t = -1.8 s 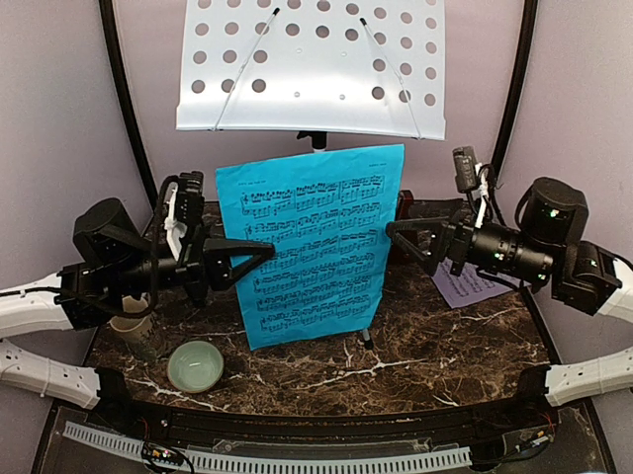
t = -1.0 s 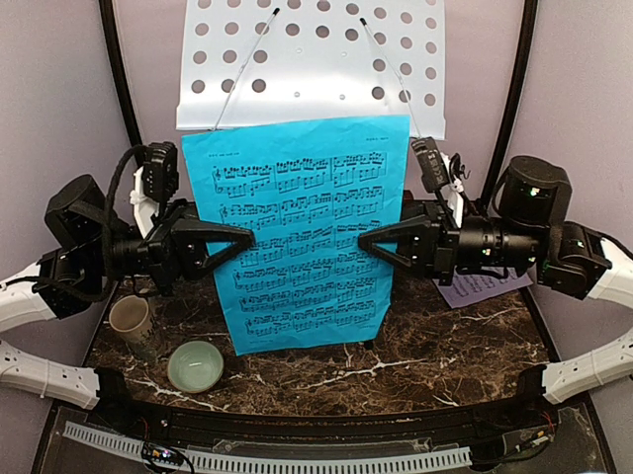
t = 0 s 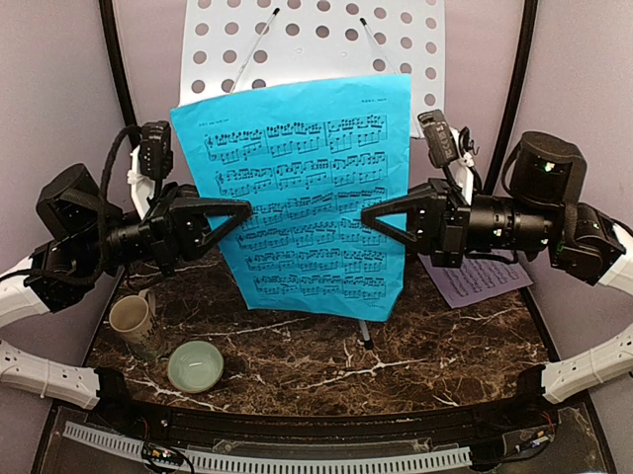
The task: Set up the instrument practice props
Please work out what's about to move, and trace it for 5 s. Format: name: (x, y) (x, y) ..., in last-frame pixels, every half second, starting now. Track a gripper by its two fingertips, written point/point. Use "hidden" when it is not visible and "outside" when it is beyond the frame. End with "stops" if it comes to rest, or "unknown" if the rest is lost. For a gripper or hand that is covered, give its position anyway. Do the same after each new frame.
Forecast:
blue sheet music: (305, 198) (328, 107) (345, 47) (358, 31) (358, 32) (355, 31) (353, 35) (344, 37) (317, 28) (294, 33) (279, 41)
robot's left gripper: (249, 203)/(248, 207) (192, 145)/(195, 159) (160, 67)/(172, 74) (242, 55)/(262, 66) (249, 48)/(267, 55) (253, 47)/(262, 50) (257, 49)/(259, 50) (253, 45)/(255, 46) (259, 45)/(260, 46) stops
robot's right gripper: (363, 215)/(363, 215) (379, 114)/(379, 114) (388, 31)/(388, 31) (408, 30)/(408, 31) (405, 33)/(405, 33) (401, 33)/(401, 34) (399, 36)/(400, 36) (389, 39)/(389, 39) (356, 23)/(356, 23) (334, 23)/(335, 23) (319, 29)/(319, 29)

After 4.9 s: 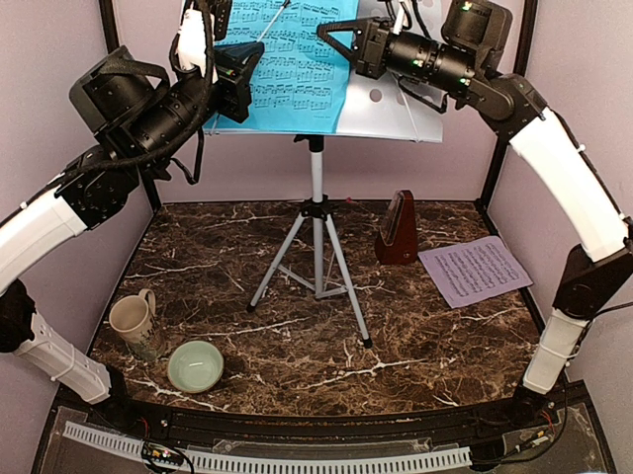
blue sheet music: (281, 41) (267, 37) (256, 44) (251, 44) stops
robot's left gripper: (261, 46)/(262, 47) (260, 46)/(262, 47) (260, 46)/(262, 46) (257, 44)/(265, 46) (230, 27)/(257, 34) (214, 26)/(249, 35) (187, 35)/(225, 62) (271, 188)/(278, 245) (306, 253)/(310, 302) (320, 261)/(326, 305) (320, 261)/(327, 304)
robot's right gripper: (320, 30)/(320, 30) (306, 27)/(307, 27) (287, 36)/(297, 30) (271, 42)/(288, 33) (270, 46)/(288, 36) (282, 47)/(315, 32) (309, 17)/(344, 5) (378, 84)/(405, 71) (454, 151)/(489, 158) (427, 275)/(459, 266) (432, 307)/(456, 291)

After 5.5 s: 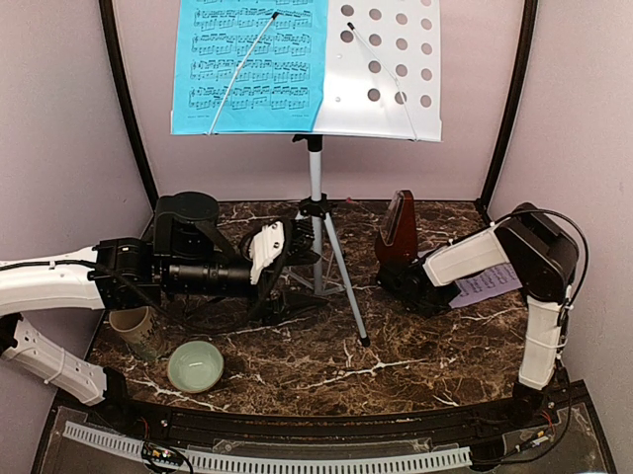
purple sheet music: (475, 271) (479, 269) (471, 284) (469, 295) (471, 297) (471, 297) (474, 297) (478, 293) (469, 285) (429, 269) (389, 278)
robot's left gripper: (319, 260)/(327, 303) (318, 258)/(326, 301) (316, 250)/(327, 291) (335, 252)/(356, 291) (343, 258)/(364, 294) (336, 258)/(358, 294) (332, 255)/(355, 291) (331, 250)/(354, 287) (329, 246)/(352, 283) (343, 253)/(370, 288) (366, 265)/(396, 297)
robot's right gripper: (443, 298)/(455, 286) (455, 292)/(456, 292) (434, 266)/(434, 266) (451, 211)/(453, 212) (411, 287)/(443, 283) (401, 321)/(430, 304) (418, 312)/(434, 299) (433, 304)/(433, 304) (427, 275)/(427, 275) (427, 228)/(428, 228) (398, 223)/(398, 223)

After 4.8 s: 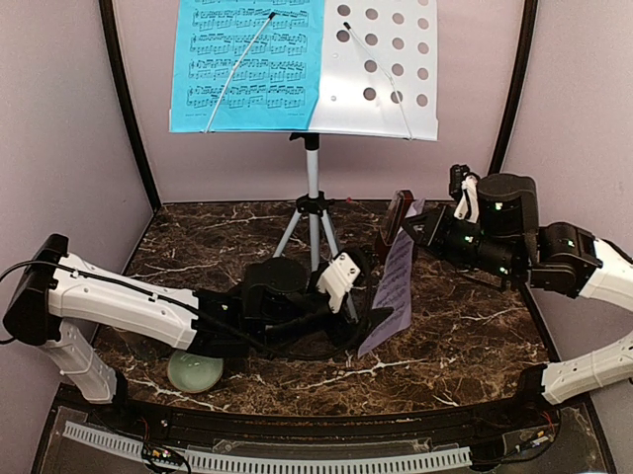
purple sheet music: (396, 279) (374, 275) (368, 270) (358, 234) (348, 247) (336, 242) (294, 136) (249, 56) (254, 45) (267, 42) (272, 29)
robot's left gripper: (362, 275)/(390, 309) (359, 253)/(382, 271) (363, 255)/(364, 256) (333, 237)/(333, 238) (305, 258)/(305, 259) (286, 249)/(287, 249) (250, 143)/(250, 144) (194, 30)/(195, 30) (220, 36)/(220, 35) (229, 29)/(230, 29) (226, 9)/(227, 9)
robot's right gripper: (405, 222)/(405, 223) (395, 222)/(395, 222) (387, 203)/(398, 212) (430, 182)/(454, 188) (397, 235)/(419, 210) (386, 249)/(395, 227) (380, 166)/(396, 153) (396, 43)/(425, 47) (364, 56)/(391, 53) (365, 60)/(376, 57) (371, 57)/(373, 56)

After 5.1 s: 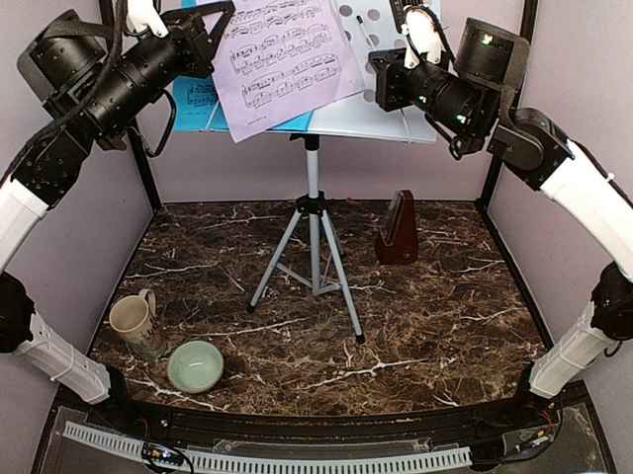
blue sheet music: (249, 44) (250, 43) (250, 43) (250, 43) (250, 43) (250, 43) (252, 44) (261, 49) (275, 57) (282, 61) (283, 61)
purple sheet music: (274, 26) (291, 24) (316, 33) (336, 43) (336, 43) (338, 43) (339, 43) (348, 46) (362, 49) (368, 51) (367, 50)
robot's left gripper: (230, 6)/(231, 6) (252, 3)/(252, 3) (279, 8)/(281, 9) (289, 12)/(297, 15) (283, 16)/(296, 21) (272, 29)/(282, 32) (277, 32)/(277, 32) (286, 31)/(286, 32) (303, 42)/(304, 42) (301, 41)/(307, 43) (252, 11)/(270, 14)
robot's right gripper: (371, 57)/(373, 57) (369, 56)/(370, 56) (366, 56)/(368, 55) (365, 56)/(367, 56) (365, 56)/(367, 55) (365, 57)/(367, 56) (365, 57)/(366, 56) (364, 57)/(366, 56) (364, 57)/(366, 56) (359, 61)/(369, 57) (347, 73)/(374, 60)

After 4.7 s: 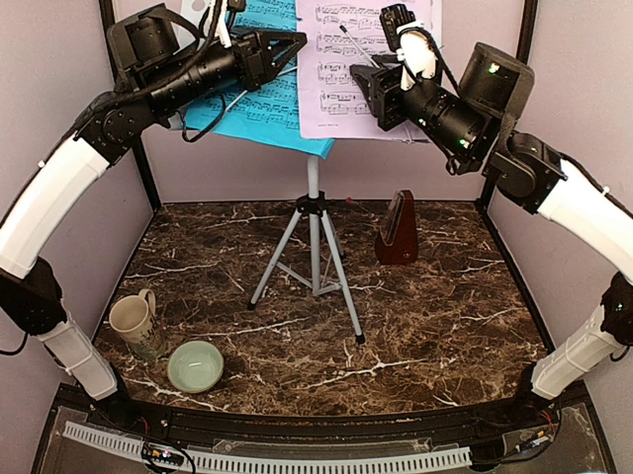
robot's left gripper: (291, 35)/(304, 39) outside/(217, 1) (194, 48)/(214, 51) (171, 83)/(188, 81) (185, 104)/(204, 103) (196, 104)/(211, 102) (214, 89)/(228, 87) (213, 79)/(226, 77) (210, 81)/(221, 78) (209, 79)/(218, 75) (229, 62)/(234, 57)

